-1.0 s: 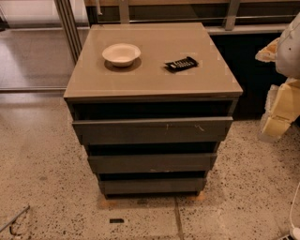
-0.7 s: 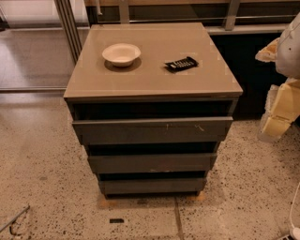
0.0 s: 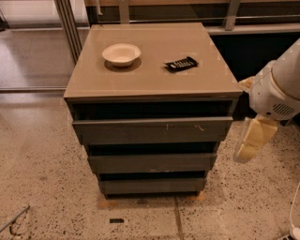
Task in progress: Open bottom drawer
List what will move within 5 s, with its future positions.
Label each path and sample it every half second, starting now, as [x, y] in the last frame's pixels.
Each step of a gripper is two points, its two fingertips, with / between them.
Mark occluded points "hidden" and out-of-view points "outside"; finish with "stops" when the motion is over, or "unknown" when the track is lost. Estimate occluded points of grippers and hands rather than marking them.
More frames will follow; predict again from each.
robot gripper: [238, 84]/[238, 160] [212, 120]/[208, 181] [203, 129]/[197, 184] [201, 133]/[196, 187] [194, 148]/[195, 200] [186, 164]/[192, 212] [184, 173]/[191, 218] [183, 178]/[191, 223] [181, 180]/[189, 225] [181, 180]/[190, 225] [183, 179]/[192, 224]

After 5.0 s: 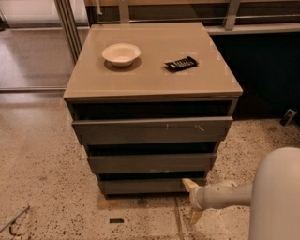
robot gripper: [183, 179]/[192, 224] [184, 178]/[192, 222] [185, 178]/[190, 220] [184, 177]/[189, 219] [182, 175]/[186, 214] [180, 173]/[183, 209] [182, 173]/[183, 206] [183, 173]/[184, 207] [182, 173]/[184, 207] [184, 175]/[186, 210] [186, 177]/[187, 213]

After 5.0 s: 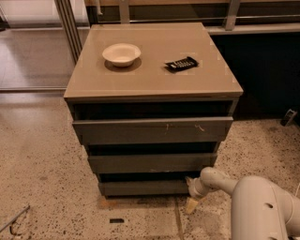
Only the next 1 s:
gray drawer: [153, 185] [153, 189] [153, 194]
robot gripper: [186, 177]/[187, 213] [188, 182]/[190, 219] [190, 189]/[193, 227]

